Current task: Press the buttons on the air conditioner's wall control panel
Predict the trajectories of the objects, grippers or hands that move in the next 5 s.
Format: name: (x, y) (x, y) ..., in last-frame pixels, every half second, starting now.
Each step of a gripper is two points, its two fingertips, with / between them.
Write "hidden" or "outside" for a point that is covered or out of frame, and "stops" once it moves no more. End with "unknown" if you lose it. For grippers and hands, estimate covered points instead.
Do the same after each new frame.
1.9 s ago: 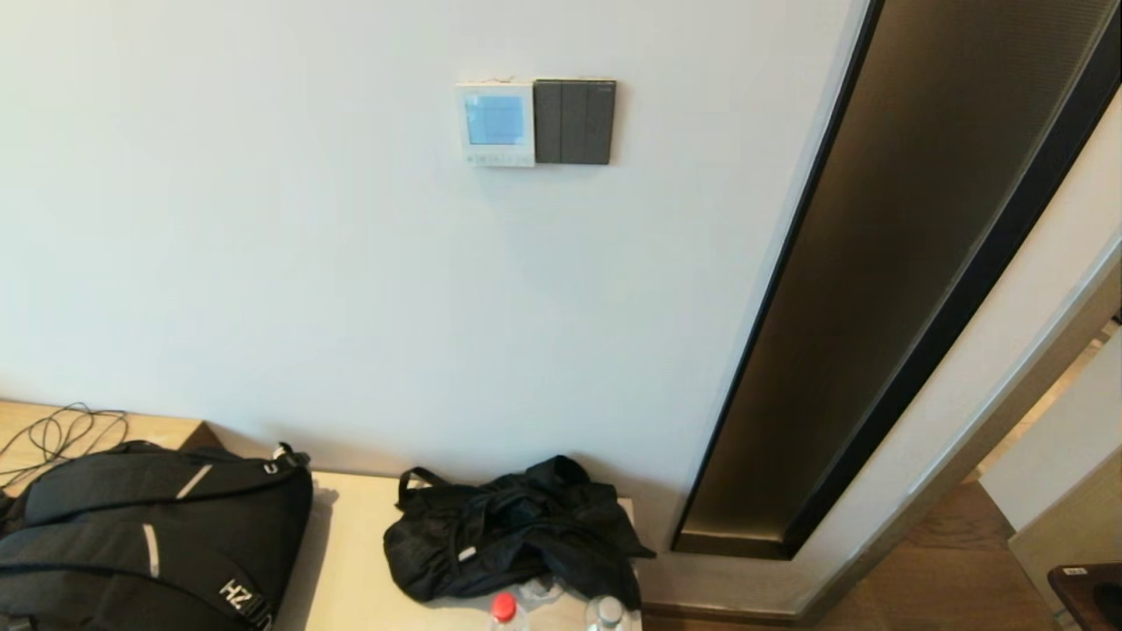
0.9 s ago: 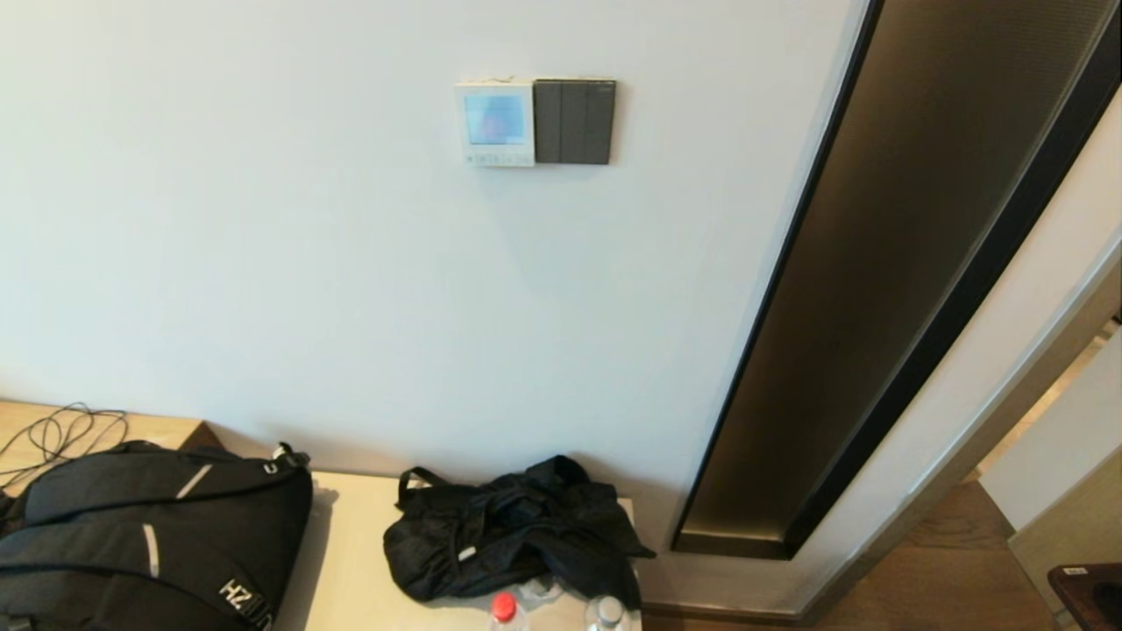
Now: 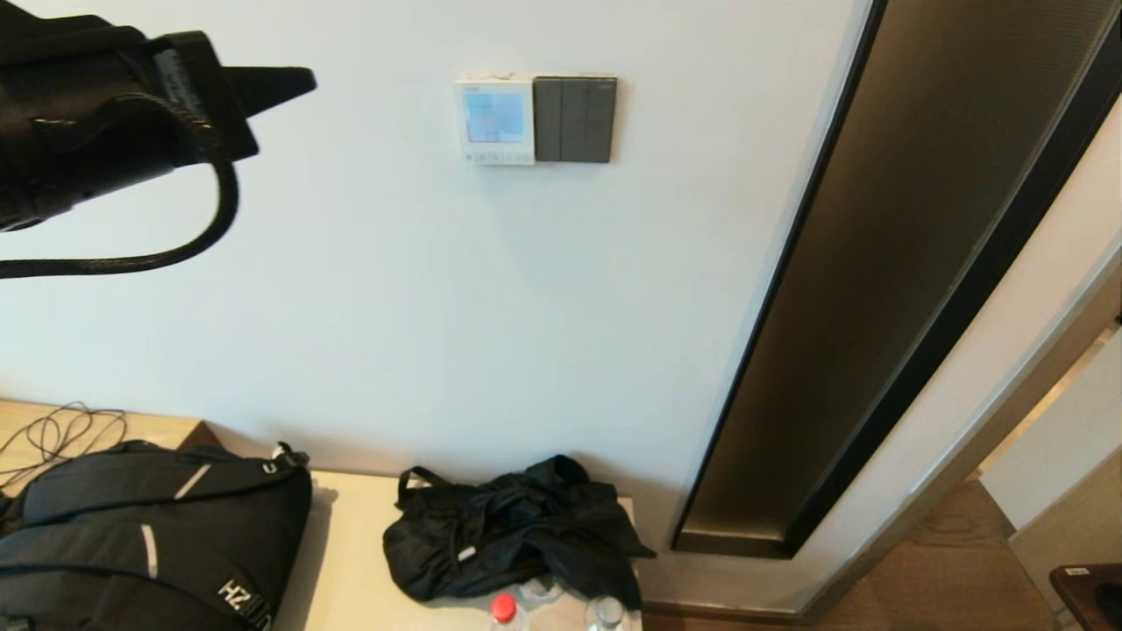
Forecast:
left gripper: (310, 77)/(314, 81) (397, 107)/(401, 110) (484, 137)/(489, 139) (522, 150)/(527, 152) (526, 152)/(531, 154) (524, 153)/(530, 154) (522, 155)/(528, 157) (515, 151)/(520, 153) (503, 150)/(508, 152) (492, 156)/(497, 157) (474, 159)/(479, 161)

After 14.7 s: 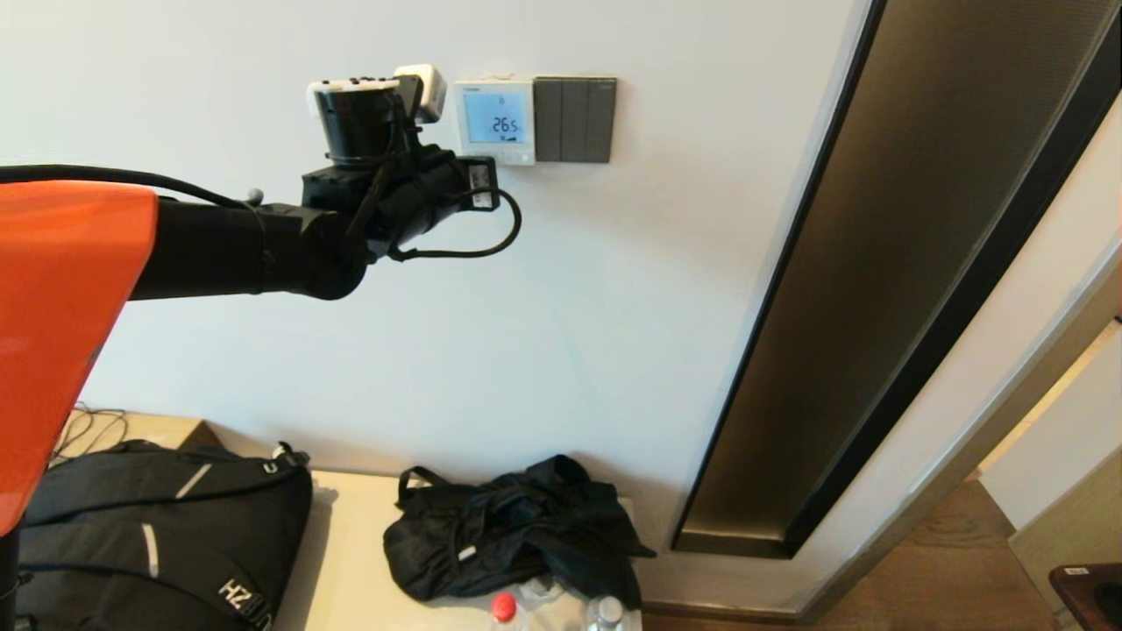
left gripper: (482, 158)/(487, 160) (478, 163)/(483, 165) (476, 163)/(481, 165) (478, 159)/(484, 161) (475, 160)/(480, 162) (449, 168)/(454, 169) (423, 176)/(428, 177) (329, 215)/(334, 218) (189, 276)/(195, 281) outside outside

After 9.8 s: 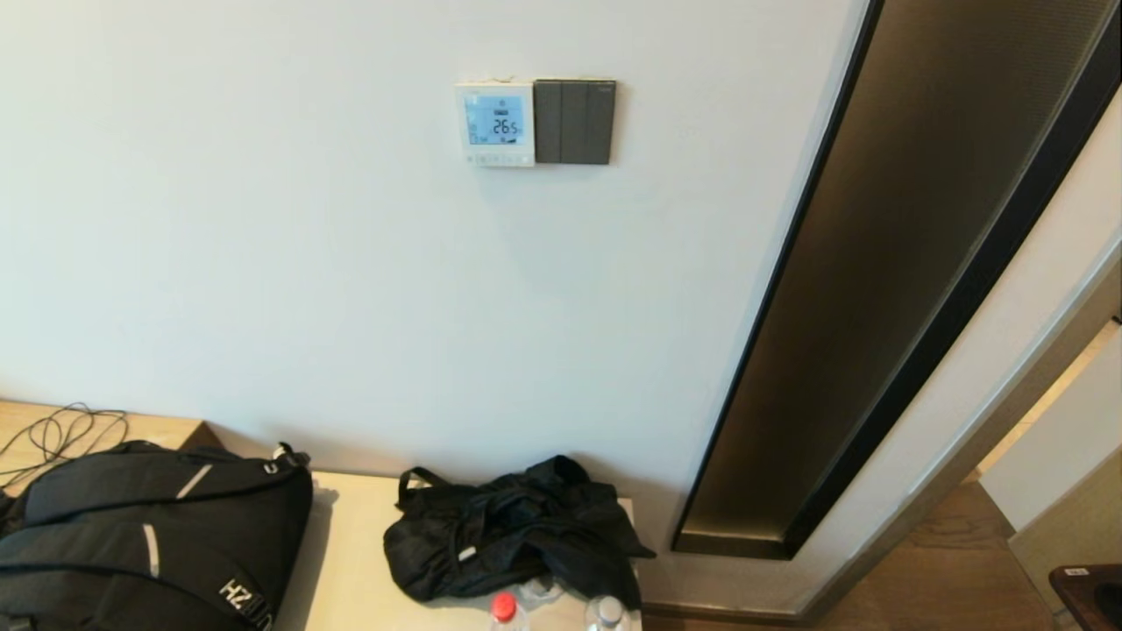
left gripper: outside outside outside outside outside outside outside (375, 159)/(380, 162) (476, 161)/(482, 165) (495, 161)/(500, 164) (513, 161)/(519, 163)

